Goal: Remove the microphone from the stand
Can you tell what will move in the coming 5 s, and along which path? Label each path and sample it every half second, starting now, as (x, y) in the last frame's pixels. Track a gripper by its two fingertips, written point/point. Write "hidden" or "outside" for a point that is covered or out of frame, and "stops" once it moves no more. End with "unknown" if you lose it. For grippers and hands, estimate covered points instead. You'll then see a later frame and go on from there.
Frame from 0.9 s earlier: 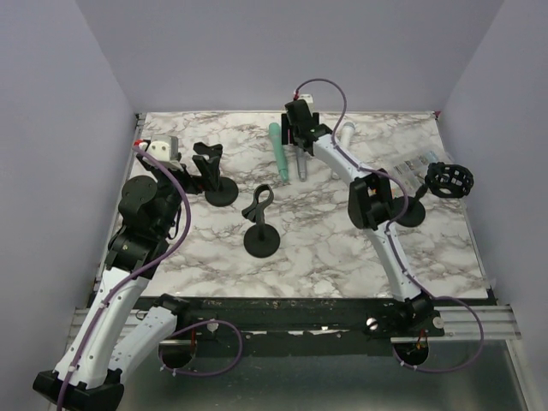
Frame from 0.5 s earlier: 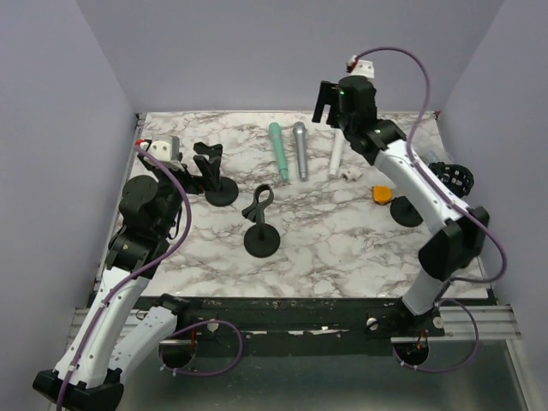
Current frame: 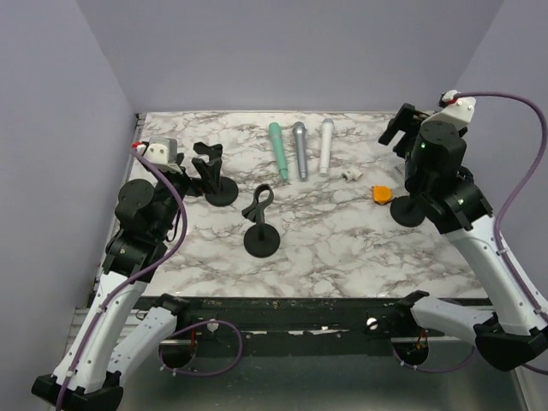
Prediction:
robot's left gripper: (185, 154)/(220, 158) (187, 154)/(222, 160) (188, 155)/(223, 161) (189, 155)/(224, 162) (189, 155)/(224, 162) (194, 156)/(229, 164) (198, 157)/(233, 166) (200, 157)/(234, 166) (202, 158)/(236, 167) stops
robot's right gripper: (391, 120)/(424, 132) (431, 134)/(457, 144) (437, 154)/(451, 158) (433, 163)/(445, 166) (424, 146)/(444, 152) (437, 153)/(448, 156) (440, 160)/(446, 162) (439, 163)/(446, 164) (435, 156)/(449, 159) (432, 166)/(444, 170) (426, 160)/(438, 164)

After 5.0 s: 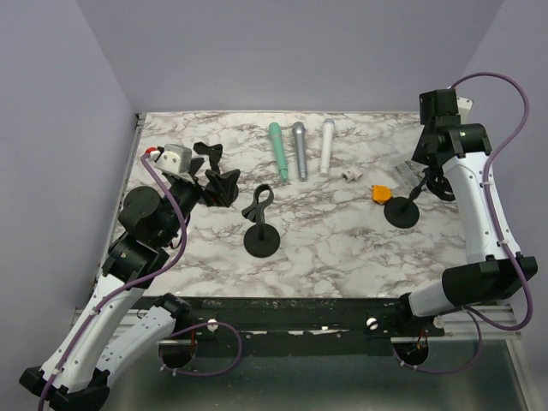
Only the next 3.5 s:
robot's left gripper: (204, 158)/(238, 169) (204, 158)/(238, 169) (204, 158)/(238, 169) (204, 158)/(238, 169) (204, 158)/(238, 169) (205, 158)/(238, 169) (205, 158)/(239, 169) (192, 155)/(227, 164)
robot's right gripper: (426, 160)/(438, 163) (430, 159)/(437, 161) (428, 165)/(435, 167) (424, 173)/(431, 175) (418, 186)/(425, 188) (413, 192)/(421, 194) (389, 158)/(422, 168) (385, 129)/(415, 132)

